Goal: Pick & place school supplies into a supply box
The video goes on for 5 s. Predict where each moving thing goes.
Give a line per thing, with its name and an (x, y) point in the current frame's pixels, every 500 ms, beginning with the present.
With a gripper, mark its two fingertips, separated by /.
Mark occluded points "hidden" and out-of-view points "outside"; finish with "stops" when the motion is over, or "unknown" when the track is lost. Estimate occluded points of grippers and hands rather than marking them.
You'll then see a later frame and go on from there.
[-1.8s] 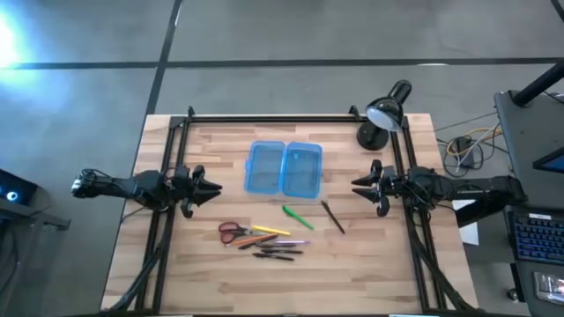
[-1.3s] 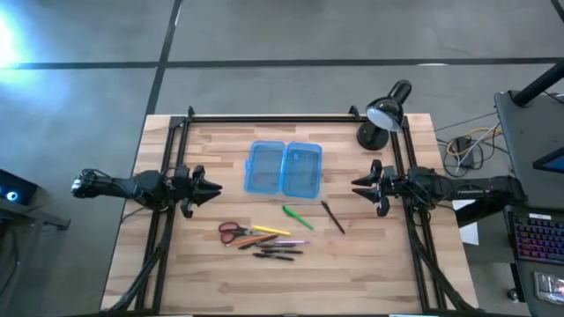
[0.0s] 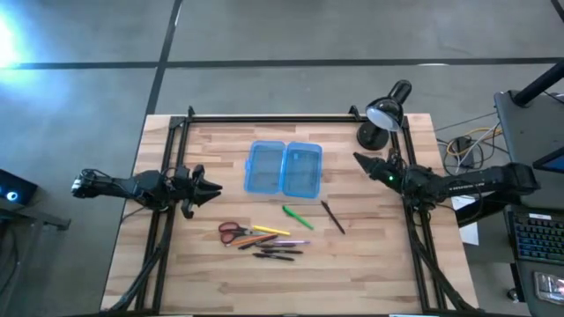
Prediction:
black pen: (333, 217) (333, 217) (333, 217) (333, 217) (336, 216) (327, 194) (299, 177) (292, 169) stops
robot's left gripper: (222, 189)/(221, 193) (218, 171)/(217, 174) (218, 172)/(217, 173) (218, 171)/(217, 172) (219, 173)/(218, 174) (219, 174)/(218, 175) (221, 174)/(220, 176) (221, 175)/(221, 176) (221, 182)/(222, 184) (222, 199)/(224, 203) (231, 219)/(232, 227)
robot's right gripper: (352, 156)/(352, 155) (351, 191)/(355, 188) (329, 212)/(337, 205) (326, 214)/(335, 207) (336, 211)/(337, 210) (322, 181)/(323, 181) (289, 163)/(289, 163) (288, 159)/(290, 159) (294, 161)/(298, 159) (312, 181)/(316, 174) (331, 190)/(336, 177)

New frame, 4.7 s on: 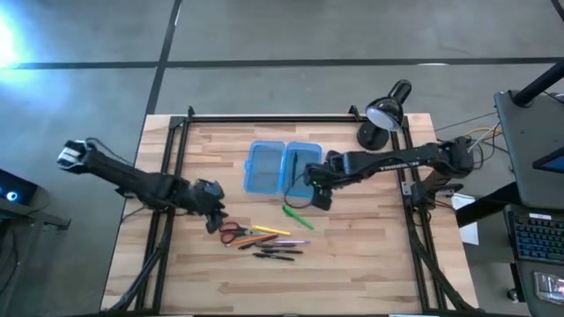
red-handled scissors: (240, 232) (240, 232) (240, 232) (243, 233) (244, 229) (249, 208) (286, 167) (305, 166) (302, 166) (301, 170) (300, 174)
yellow highlighter: (271, 231) (271, 231) (271, 231) (272, 229) (272, 226) (270, 214) stops
robot's left gripper: (226, 209)/(228, 216) (231, 224)/(232, 233) (231, 230)/(231, 239) (231, 232)/(231, 237) (231, 229)/(231, 232) (236, 218)/(238, 220) (281, 178)/(283, 178) (297, 175)/(300, 176) (294, 175)/(297, 176) (294, 180)/(297, 181) (294, 180)/(299, 183)
robot's right gripper: (318, 189)/(322, 178) (336, 190)/(341, 176) (335, 192)/(342, 177) (337, 190)/(342, 176) (337, 176)/(345, 165) (339, 163)/(350, 160) (345, 156)/(356, 156) (352, 150)/(363, 150) stops

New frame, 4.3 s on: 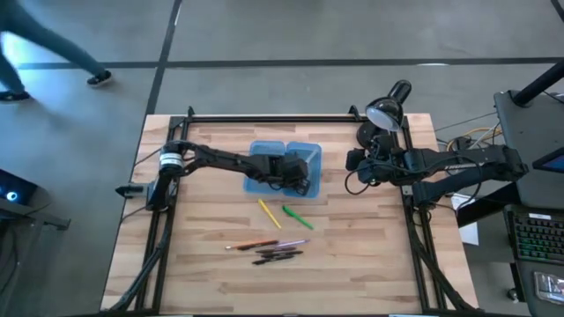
yellow highlighter: (270, 214) (270, 214) (270, 214) (270, 214) (270, 214) (270, 214) (272, 213) (275, 210) (290, 192) (308, 171) (313, 170)
robot's left gripper: (294, 179)/(297, 180) (294, 180)/(298, 182) (294, 178)/(299, 184) (268, 215)/(263, 223) (275, 213)/(270, 220) (274, 210)/(269, 217) (272, 211)/(269, 215) (272, 210)/(272, 211) (297, 189)/(298, 189) (308, 169)/(309, 169) (308, 168)/(309, 167)
robot's right gripper: (356, 150)/(367, 149) (356, 149)/(367, 149) (356, 149)/(367, 148) (354, 154)/(365, 148) (352, 159)/(363, 152) (352, 160)/(362, 153) (352, 161)/(363, 155) (352, 160)/(363, 154) (355, 153)/(366, 150) (359, 149)/(370, 147) (354, 154)/(364, 148)

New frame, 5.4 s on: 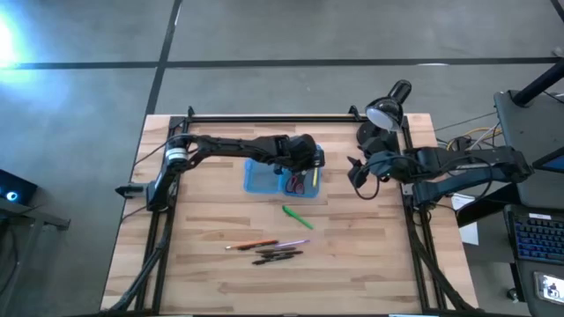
dark grey pen: (275, 250) (275, 250) (275, 250) (275, 250) (275, 250) (275, 250) (275, 250) (272, 252) (265, 256) (258, 258) (253, 258)
robot's left gripper: (310, 166)/(313, 165) (292, 195)/(295, 198) (272, 217)/(276, 221) (259, 221)/(262, 224) (261, 232)/(264, 236) (264, 235)/(266, 239) (262, 240)/(263, 245) (258, 248)/(259, 253) (258, 242)/(258, 246) (292, 208)/(291, 213) (298, 209)/(296, 213)
robot's right gripper: (349, 157)/(358, 148) (349, 159)/(357, 149) (339, 167)/(345, 156) (337, 164)/(344, 153) (335, 162)/(342, 151) (335, 161)/(342, 151) (335, 162)/(341, 151) (335, 161)/(342, 151) (335, 161)/(342, 151) (337, 162)/(343, 152) (342, 164)/(349, 153)

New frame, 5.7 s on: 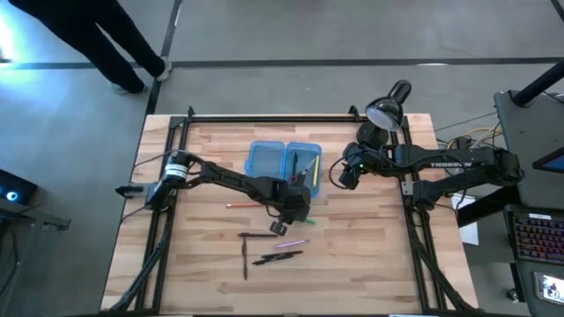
green highlighter: (299, 217) (297, 217) (298, 213) (303, 198) (307, 177) (310, 175) stops
robot's left gripper: (300, 215)/(298, 219) (297, 218)/(296, 218) (298, 215)/(298, 216) (313, 190)/(313, 190) (312, 167)/(312, 167) (305, 167)/(305, 167) (274, 200)/(277, 207) (260, 208)/(262, 215) (255, 203)/(256, 210) (255, 205)/(256, 210) (259, 209)/(259, 210)
robot's right gripper: (343, 164)/(349, 154) (344, 165)/(351, 154) (349, 154)/(357, 144) (368, 133)/(379, 126) (371, 132)/(382, 125) (371, 136)/(382, 128) (367, 142)/(377, 134) (363, 145)/(373, 137) (360, 147)/(370, 139) stops

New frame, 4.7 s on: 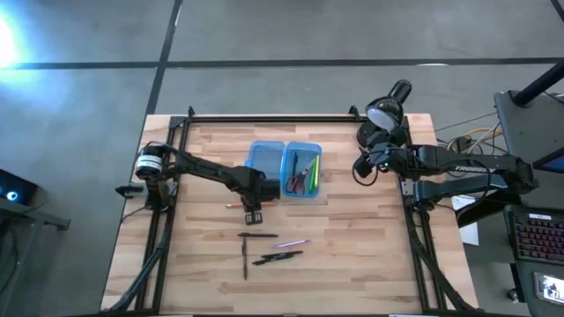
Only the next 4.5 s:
orange pencil: (251, 205) (269, 199) (305, 206) (301, 167) (305, 166) stops
black pen: (258, 235) (258, 235) (258, 235) (258, 235) (258, 235) (258, 235) (258, 235) (258, 235) (258, 235) (292, 206)
robot's left gripper: (256, 206)/(257, 209) (267, 214)/(267, 214) (309, 200)/(309, 200) (302, 164)/(302, 164) (298, 162)/(302, 163) (277, 216)/(278, 222) (269, 232)/(271, 238) (263, 236)/(264, 242) (264, 234)/(264, 235) (299, 208)/(299, 208)

